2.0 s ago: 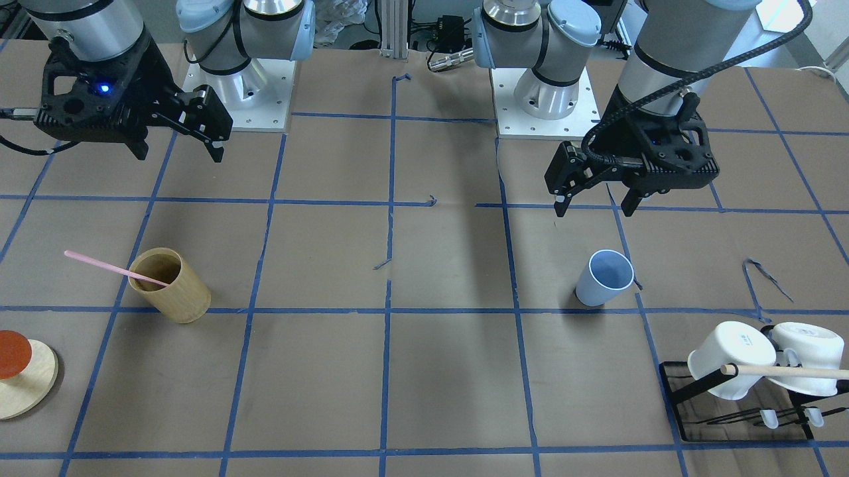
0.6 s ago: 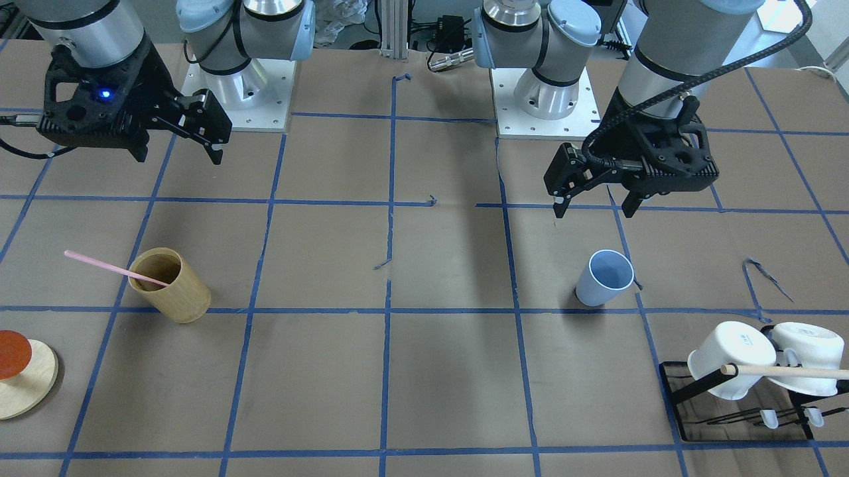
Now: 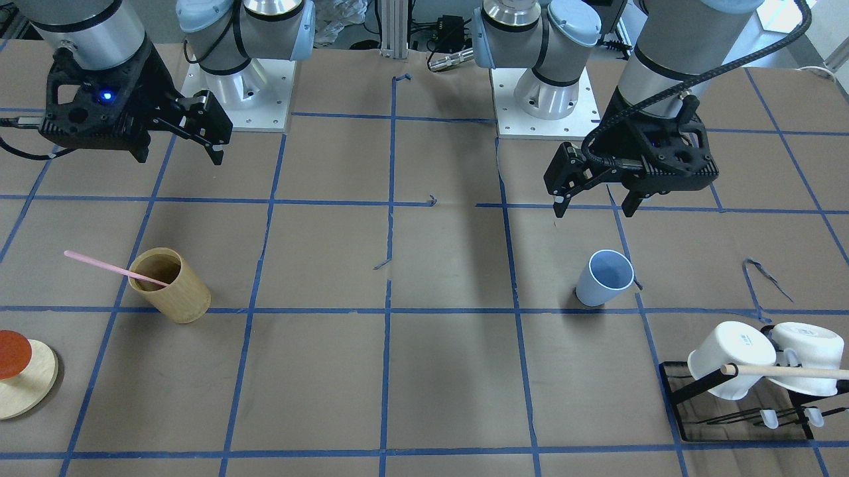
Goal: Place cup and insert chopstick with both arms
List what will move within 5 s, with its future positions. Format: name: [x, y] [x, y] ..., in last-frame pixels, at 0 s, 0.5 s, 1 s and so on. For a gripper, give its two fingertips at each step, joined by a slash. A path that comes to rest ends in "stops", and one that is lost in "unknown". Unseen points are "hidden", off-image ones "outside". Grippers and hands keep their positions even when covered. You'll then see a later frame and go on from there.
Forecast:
light blue cup: [604, 278] [604, 278] [604, 278] [604, 278] [604, 277] [550, 276] [475, 276] [423, 279] [381, 285] stops
robot's left gripper: [622, 213]/[559, 214] [665, 223]/[605, 224] [670, 258]/[622, 258] [649, 267]/[605, 267] [638, 268]/[610, 267] [615, 267]/[613, 267] [515, 266]/[512, 266] [421, 270]/[418, 270] [403, 273]/[400, 273] [402, 276]/[398, 276] [433, 271]/[387, 276]
robot's right gripper: [216, 160]/[146, 157] [204, 163]/[134, 158] [165, 171]/[91, 175] [118, 206]/[44, 213] [102, 240]/[30, 254] [123, 244]/[59, 267] [113, 250]/[66, 268] [107, 251]/[62, 268] [101, 253]/[67, 267] [92, 255]/[84, 258] [93, 238]/[93, 238]

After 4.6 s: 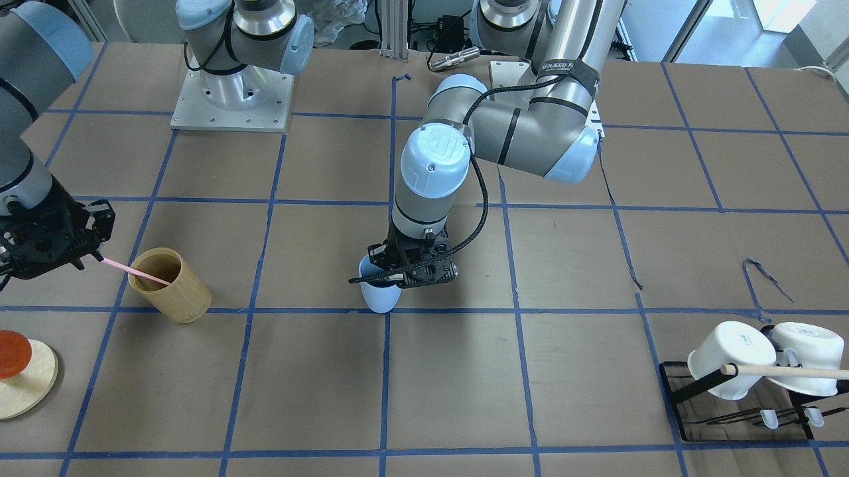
pink chopstick: [122, 266] [127, 260] [131, 256] [131, 256] [133, 256] [133, 256] [140, 254] [183, 246] [226, 239] [268, 235] [308, 236]
robot's left gripper: [403, 276]/[395, 277] [445, 268]/[393, 273] [554, 217]/[489, 218] [599, 195]/[532, 193] [605, 201]/[537, 199] [627, 212]/[558, 214] stops
robot's right gripper: [92, 254]/[88, 256] [92, 236]/[92, 236] [101, 231]/[81, 241] [122, 220]/[69, 247] [124, 221]/[81, 244] [108, 231]/[100, 234] [100, 227]/[95, 229] [76, 194]/[71, 197] [136, 179]/[130, 181] [279, 184]/[274, 186] [338, 184]/[333, 186]

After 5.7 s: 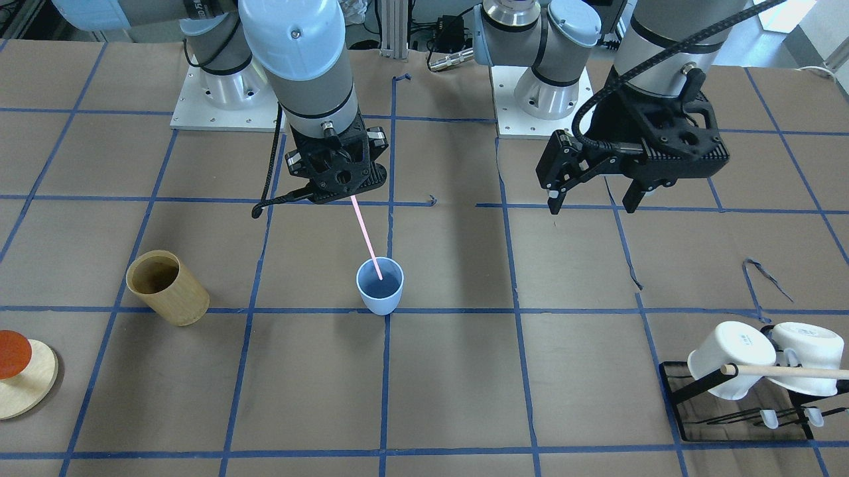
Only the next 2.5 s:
pink chopstick: [366, 237] [367, 239] [376, 249] [403, 276] stops
robot's right gripper: [349, 176]/[344, 178] [349, 173]/[345, 175] [369, 177]/[330, 189] [333, 183]/[268, 196] [187, 194]/[109, 190] [156, 182]/[80, 174]

